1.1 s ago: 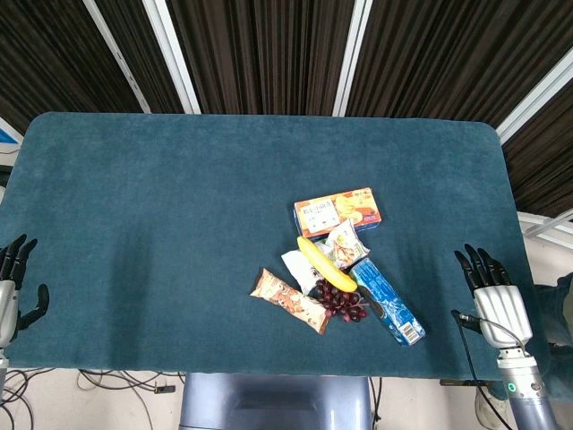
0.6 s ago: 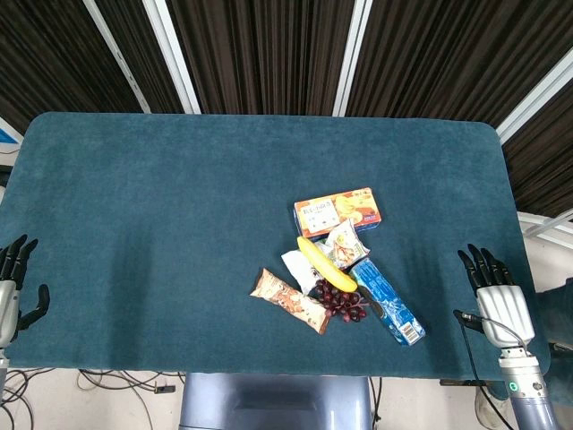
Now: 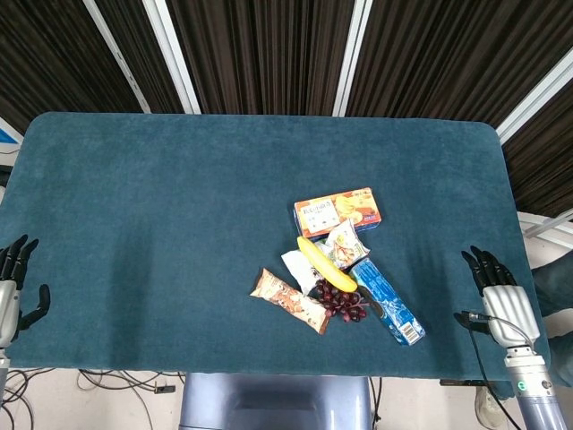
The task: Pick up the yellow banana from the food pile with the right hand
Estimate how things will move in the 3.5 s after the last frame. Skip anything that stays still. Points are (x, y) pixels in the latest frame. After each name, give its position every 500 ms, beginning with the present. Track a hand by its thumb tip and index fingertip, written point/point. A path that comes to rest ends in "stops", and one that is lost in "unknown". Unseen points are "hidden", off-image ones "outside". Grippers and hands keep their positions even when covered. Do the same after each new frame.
yellow banana: (325, 266) (325, 266) (325, 266) (325, 266) (325, 266) (325, 263) (323, 250) (336, 225)
right robot hand: (454, 314)/(462, 252) (446, 296)/(455, 230) (392, 282)/(392, 222) (346, 289)/(344, 238) (332, 284)/(332, 247) (327, 280)/(328, 253) (326, 269)/(328, 240) (339, 249)/(345, 224)

